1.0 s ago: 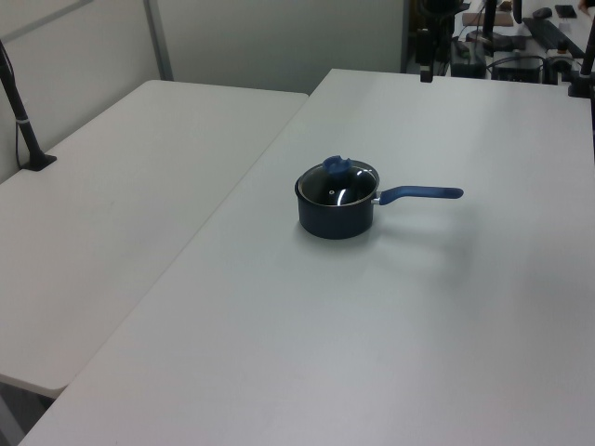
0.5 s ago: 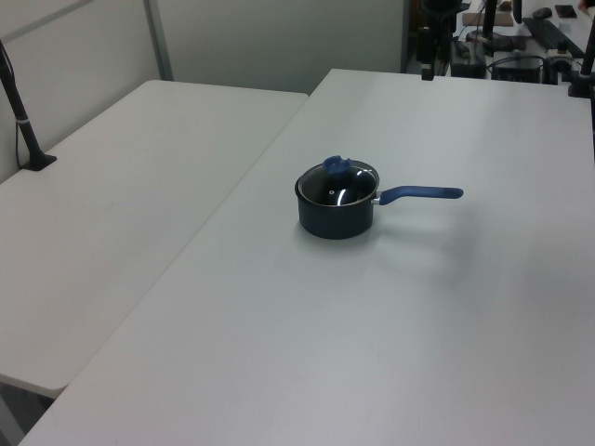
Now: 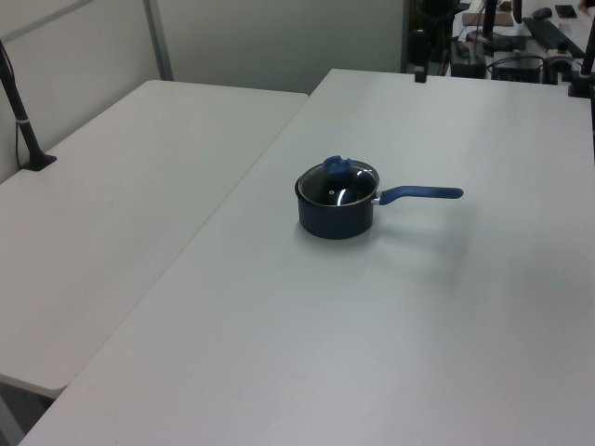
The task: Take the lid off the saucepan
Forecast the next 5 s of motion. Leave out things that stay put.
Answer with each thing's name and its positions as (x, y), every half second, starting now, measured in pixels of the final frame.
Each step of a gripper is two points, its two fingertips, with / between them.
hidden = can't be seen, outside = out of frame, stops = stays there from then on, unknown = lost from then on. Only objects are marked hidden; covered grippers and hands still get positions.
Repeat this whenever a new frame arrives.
glass lid with blue knob: (338, 182) (338, 182) (338, 182) (338, 182) (339, 182) (341, 177) (348, 159) (382, 138) (426, 164) (422, 184) (422, 189)
gripper: (437, 63)/(422, 82) (397, 102)/(376, 115) (360, 143)/(335, 157) (352, 156)/(326, 171) (349, 162)/(327, 175) (345, 165)/(328, 175) (347, 149)/(330, 159) (389, 112)/(376, 122) (427, 154)/(419, 165) (425, 167)/(417, 179) (431, 165)/(419, 184)

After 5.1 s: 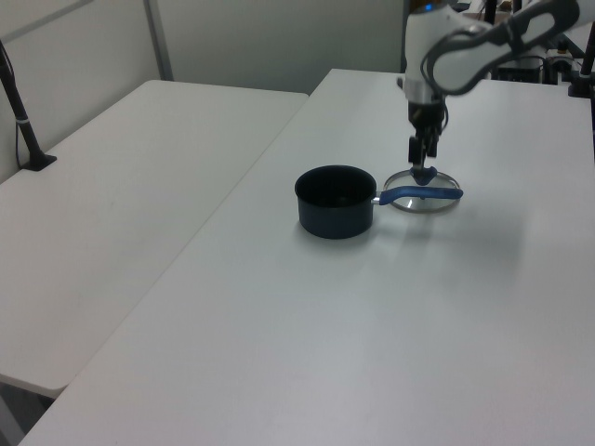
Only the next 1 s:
gripper: (432, 160)/(420, 178) (428, 94)/(415, 112) (426, 80)/(413, 99)

